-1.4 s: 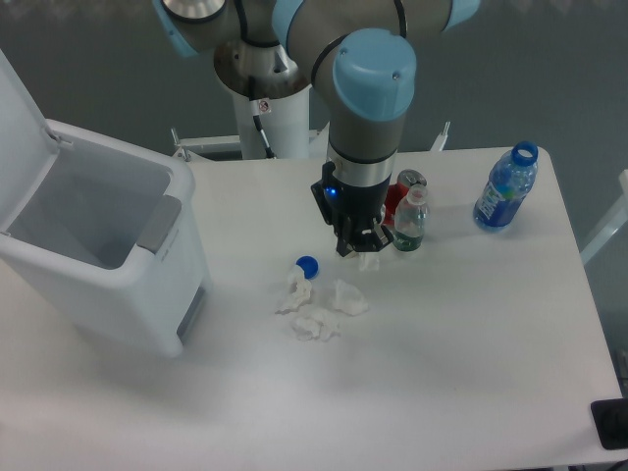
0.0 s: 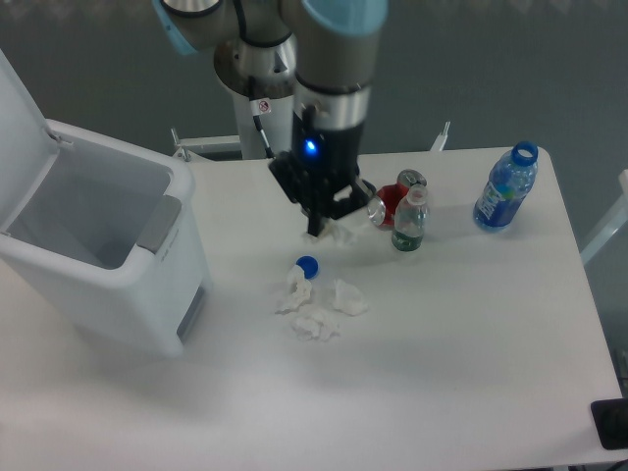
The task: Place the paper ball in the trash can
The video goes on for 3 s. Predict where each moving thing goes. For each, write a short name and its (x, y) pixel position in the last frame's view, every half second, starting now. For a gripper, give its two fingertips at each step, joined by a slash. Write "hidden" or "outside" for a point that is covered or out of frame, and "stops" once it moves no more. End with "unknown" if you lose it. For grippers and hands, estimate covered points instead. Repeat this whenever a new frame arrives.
crumpled white paper ball: (331, 234) (241, 218) (152, 203) (112, 198) (96, 199) hidden hidden
gripper: (316, 231)/(316, 231) (255, 198)/(255, 198) (144, 195)/(144, 195) (87, 187)/(85, 186) (88, 196)/(69, 186) (106, 201)/(54, 170) (144, 208)/(85, 175)

